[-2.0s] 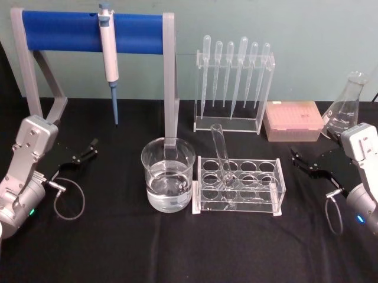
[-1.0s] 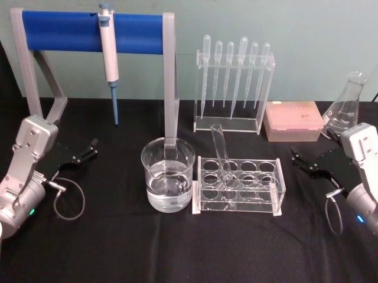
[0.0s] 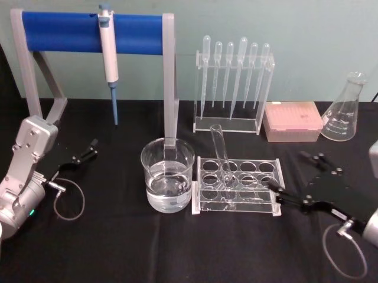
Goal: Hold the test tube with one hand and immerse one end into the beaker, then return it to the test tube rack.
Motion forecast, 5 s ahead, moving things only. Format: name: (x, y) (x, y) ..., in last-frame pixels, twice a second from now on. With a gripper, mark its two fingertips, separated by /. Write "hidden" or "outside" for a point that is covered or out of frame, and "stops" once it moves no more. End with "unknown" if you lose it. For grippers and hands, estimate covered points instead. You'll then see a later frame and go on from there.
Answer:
glass test tube: (224, 167) (224, 167) (224, 167) (224, 167) (227, 164) (232, 147) (235, 137) stops
robot's right gripper: (273, 185)/(303, 158) (221, 184)/(246, 154) (204, 166)/(228, 138) (205, 158)/(225, 134) (210, 150)/(220, 139) (217, 134)/(224, 128) (222, 118)/(230, 112) stops

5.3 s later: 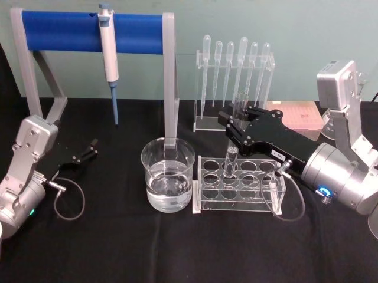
glass test tube: (235, 136) (235, 136) (235, 136) (235, 136) (234, 133) (208, 114) (184, 123) (174, 155) (173, 159) stops
robot's right gripper: (222, 119)/(229, 113) (222, 119)/(229, 113) (222, 119)/(229, 113) (222, 119)/(229, 113) (222, 119)/(229, 113) (199, 95)/(207, 87) (158, 99)/(165, 92) (159, 138)/(166, 131) (158, 149)/(165, 141) stops

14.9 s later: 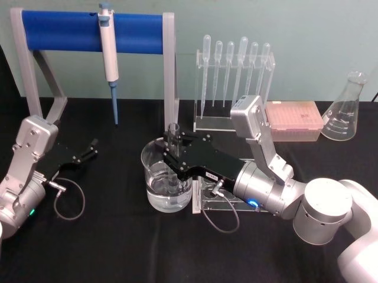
glass test tube: (173, 162) (173, 160) (173, 142) (192, 110) (225, 110) (237, 137) (230, 151) (227, 161) (224, 166) stops
robot's right gripper: (159, 147)/(165, 140) (159, 147)/(165, 140) (158, 132)/(165, 125) (166, 86)/(174, 77) (217, 99)/(225, 91) (224, 123)/(231, 116) (214, 135)/(221, 128) (211, 147)/(218, 140) (209, 158)/(224, 141) (267, 166)/(298, 141) (306, 159)/(344, 147)

